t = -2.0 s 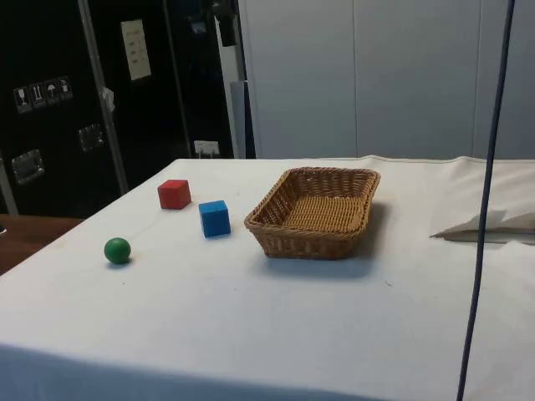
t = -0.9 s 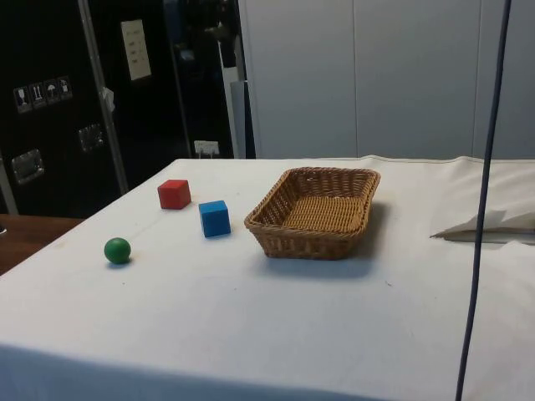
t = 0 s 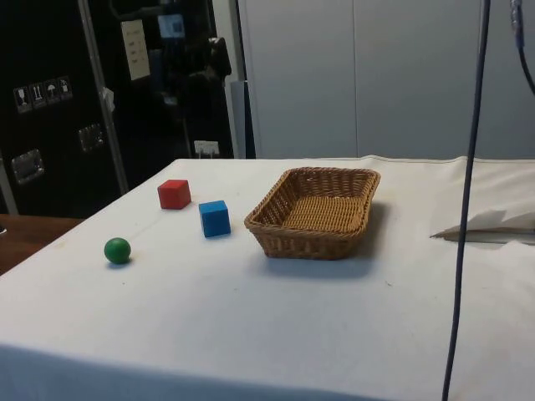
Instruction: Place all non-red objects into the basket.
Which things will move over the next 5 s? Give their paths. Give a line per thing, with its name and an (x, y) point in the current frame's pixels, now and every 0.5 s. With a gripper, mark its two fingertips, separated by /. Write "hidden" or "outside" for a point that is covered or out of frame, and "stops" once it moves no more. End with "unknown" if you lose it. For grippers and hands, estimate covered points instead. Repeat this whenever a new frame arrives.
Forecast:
blue cube: (215, 219) (215, 219) (215, 219) (215, 219) (215, 219) (215, 219) (215, 219) (215, 217) (216, 208) (217, 200) (223, 174)
black robot gripper: (177, 121)/(218, 102) (181, 137)/(223, 119) (186, 156)/(229, 139) (183, 177)/(227, 162) (182, 195)/(227, 181) (182, 210)/(229, 196) (188, 215)/(234, 200) (192, 221)/(235, 206) (198, 212)/(233, 197) (205, 204)/(232, 189) (211, 180)/(237, 164)

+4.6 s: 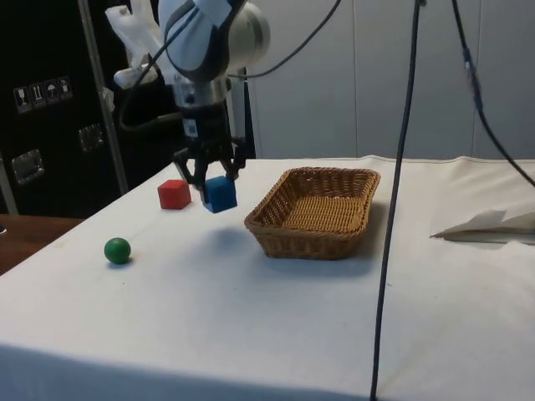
blue cube: (218, 194) (224, 169) (231, 144) (240, 125) (260, 126) (280, 127) (299, 138) (316, 156) (322, 178) (327, 195) (329, 200)
black robot gripper: (206, 200)/(232, 184) (212, 175)/(238, 160) (219, 150)/(244, 135) (228, 131)/(253, 116) (250, 131)/(272, 117) (271, 132)/(292, 118) (290, 143)/(309, 128) (308, 161)/(326, 146) (314, 183)/(332, 167) (313, 197)/(337, 181) (301, 188)/(330, 174)

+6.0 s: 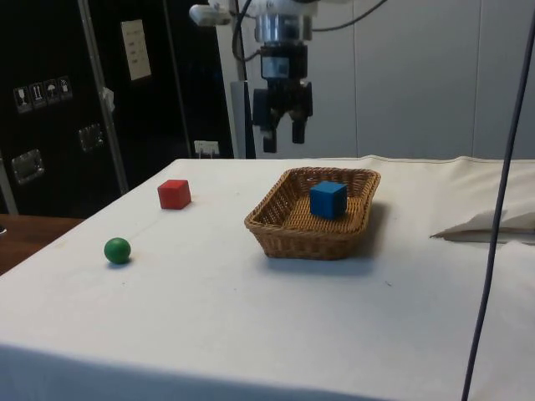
black robot gripper: (270, 151)/(298, 142) (252, 135)/(282, 126) (227, 132)/(258, 122) (196, 142)/(229, 130) (165, 153)/(201, 139) (145, 173)/(182, 157) (131, 193)/(169, 176) (118, 213)/(156, 195) (107, 231)/(143, 211) (96, 248)/(131, 227) (101, 260)/(135, 239)

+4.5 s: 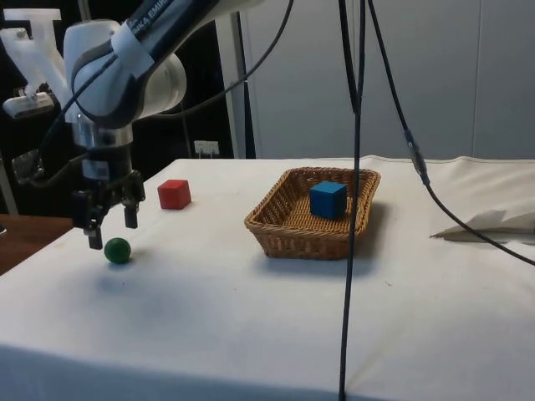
green ball: (117, 251) (117, 251) (120, 250) (122, 231) (143, 208) (163, 185) (188, 164) (219, 148) (249, 144) (275, 158) (290, 179)
black robot gripper: (96, 248)/(131, 227) (101, 260)/(135, 239) (111, 260)/(130, 247) (114, 241)/(131, 230) (135, 219)/(150, 207) (157, 196)/(169, 185) (182, 175)/(193, 165) (214, 158)/(223, 148) (245, 154)/(253, 144) (272, 168)/(279, 157) (287, 189)/(294, 177)

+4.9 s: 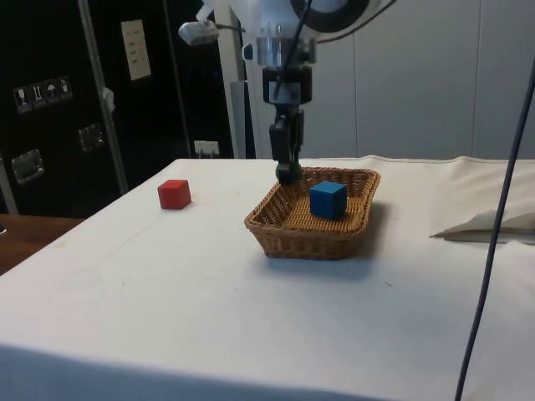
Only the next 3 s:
green ball: (289, 173) (295, 202) (299, 211) (303, 220) stops
black robot gripper: (286, 183)/(293, 171) (292, 211)/(298, 199) (289, 215)/(299, 200) (287, 218)/(299, 200) (279, 208)/(292, 190) (267, 189)/(279, 173) (260, 178)/(272, 162)

